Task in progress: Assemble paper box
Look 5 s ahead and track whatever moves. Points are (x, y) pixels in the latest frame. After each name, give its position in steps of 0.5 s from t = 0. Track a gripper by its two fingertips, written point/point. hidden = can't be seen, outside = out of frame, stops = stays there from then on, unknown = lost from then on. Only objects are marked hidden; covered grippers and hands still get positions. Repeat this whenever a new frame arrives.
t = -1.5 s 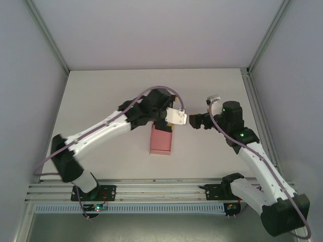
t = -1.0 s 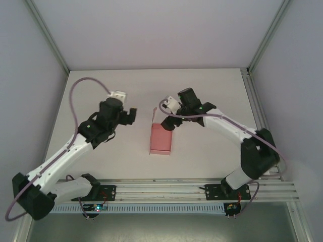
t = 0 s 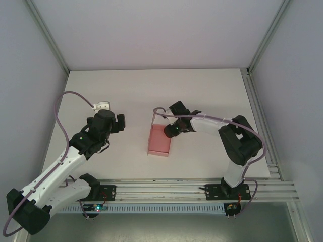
pink paper box: (158, 138) (156, 140) (153, 141) (152, 143) (151, 143) (150, 136) (155, 133) (158, 130) (158, 125) (159, 117) (158, 115)
robot's left gripper: (99, 118)/(119, 115) (100, 119)/(120, 116) (107, 118)/(126, 117) (104, 119)/(124, 118) (103, 120)/(122, 119) (107, 119)/(126, 121) (108, 115)/(127, 120) (136, 113)/(145, 121) (142, 118)/(142, 118) (143, 108)/(144, 108) (145, 105)/(146, 105)
robot's right gripper: (167, 133)/(172, 129) (158, 145)/(164, 141) (163, 123)/(166, 106) (153, 130)/(148, 117) (153, 125)/(152, 123) (166, 122)/(166, 122) (176, 122)/(177, 121) (175, 122)/(175, 122) (175, 120)/(175, 120) (172, 109)/(173, 109) (171, 110)/(172, 110)

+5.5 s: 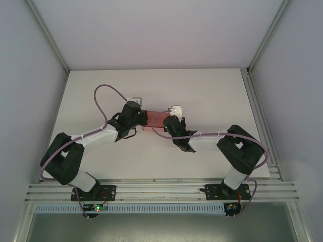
pink paper box: (156, 121) (155, 125) (154, 128) (154, 129) (152, 133) (157, 135) (161, 137) (159, 139) (157, 141) (154, 143) (150, 144)
robot's left gripper: (146, 114)/(146, 114) (144, 120)/(148, 120) (129, 125)/(145, 124) (126, 119)/(141, 112) (135, 127)/(144, 123) (138, 131)/(146, 129) (145, 129)/(152, 128) (144, 128)/(153, 128) (137, 129)/(149, 127) (133, 139)/(147, 136) (145, 141)/(152, 139)
robot's right gripper: (171, 116)/(172, 116) (171, 120)/(172, 120) (169, 123)/(170, 123) (168, 124)/(169, 124) (159, 136)/(171, 128) (165, 138)/(180, 128) (168, 105)/(186, 101) (177, 130)/(191, 127) (174, 135)/(187, 133) (164, 135)/(177, 132) (156, 136)/(168, 132)

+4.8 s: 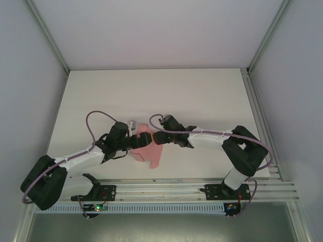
pink paper box: (147, 146) (154, 142) (164, 141) (162, 143) (165, 135) (172, 127) (180, 118) (181, 112) (181, 111) (179, 114) (170, 129)
robot's left gripper: (140, 141)/(152, 138) (151, 136)/(155, 136) (164, 133)/(165, 136) (164, 136)/(161, 138) (162, 124)/(155, 130) (148, 95)/(157, 101) (122, 71)/(140, 78) (164, 105)/(168, 127) (168, 106)/(170, 121) (170, 109)/(170, 118) (160, 124)/(159, 132)
robot's right gripper: (157, 136)/(169, 132) (164, 134)/(176, 130) (171, 128)/(177, 121) (166, 137)/(167, 133) (165, 134)/(166, 131) (175, 124)/(179, 122) (189, 114)/(192, 118) (190, 108)/(191, 115) (189, 108)/(189, 115) (189, 108)/(189, 117) (203, 104)/(216, 106)

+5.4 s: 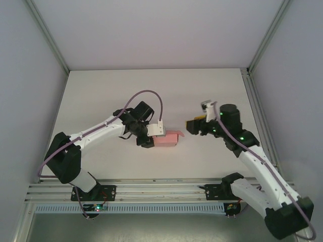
robot's left gripper: (153, 137)/(154, 144) (154, 138)/(155, 145) (154, 138)/(156, 145) (154, 138)/(156, 145) (154, 139)/(156, 145) (154, 138)/(157, 144) (156, 133)/(161, 143) (148, 121)/(158, 135) (140, 132)/(146, 136) (145, 134)/(145, 134) (144, 135)/(144, 135)
robot's right gripper: (186, 123)/(195, 119) (179, 134)/(186, 129) (178, 132)/(180, 131) (177, 130)/(178, 130) (175, 128)/(175, 128) (177, 129)/(177, 129) (176, 130)/(177, 130) (176, 130)/(176, 130) stops

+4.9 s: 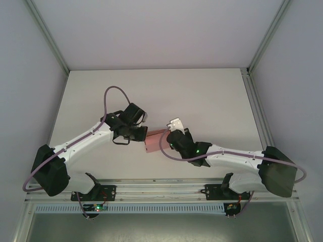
pink paper box: (159, 140) (158, 139) (157, 139) (157, 140) (157, 142) (156, 144) stops
robot's left gripper: (144, 136)/(145, 136) (144, 133)/(144, 133) (143, 132)/(144, 132) (144, 133)/(144, 133) (142, 138)/(151, 139) (134, 136)/(150, 132) (135, 143)/(146, 135) (142, 139)/(146, 136) (139, 140)/(144, 138) (141, 141)/(146, 139) (136, 144)/(145, 139)
robot's right gripper: (174, 131)/(174, 131) (173, 131)/(173, 131) (173, 131)/(173, 131) (173, 131)/(173, 131) (173, 135)/(173, 134) (172, 135)/(172, 135) (172, 136)/(172, 136) (171, 139)/(176, 137) (170, 137)/(183, 131) (170, 141)/(179, 138) (170, 138)/(175, 136)

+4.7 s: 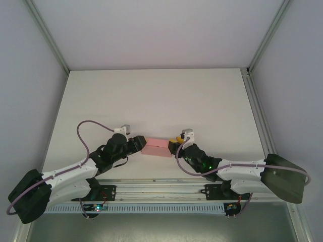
pink paper box: (156, 147) (155, 145) (155, 144) (154, 145) (153, 146) (153, 143) (158, 129) (161, 127) stops
robot's left gripper: (141, 141)/(146, 139) (132, 143)/(142, 137) (137, 141)/(140, 139) (139, 140)/(140, 138) (125, 132)/(140, 128) (111, 130)/(129, 125) (102, 133)/(121, 127) (101, 134)/(119, 128) (88, 126)/(107, 121) (93, 119)/(110, 117) (95, 113)/(112, 112)
robot's right gripper: (171, 140)/(177, 139) (170, 137)/(175, 136) (169, 137)/(175, 136) (169, 136)/(175, 135) (158, 138)/(172, 126) (153, 149)/(156, 133) (158, 129)/(159, 122) (162, 145)/(160, 128) (208, 109)/(228, 108) (209, 116)/(227, 115) (213, 109)/(230, 110)

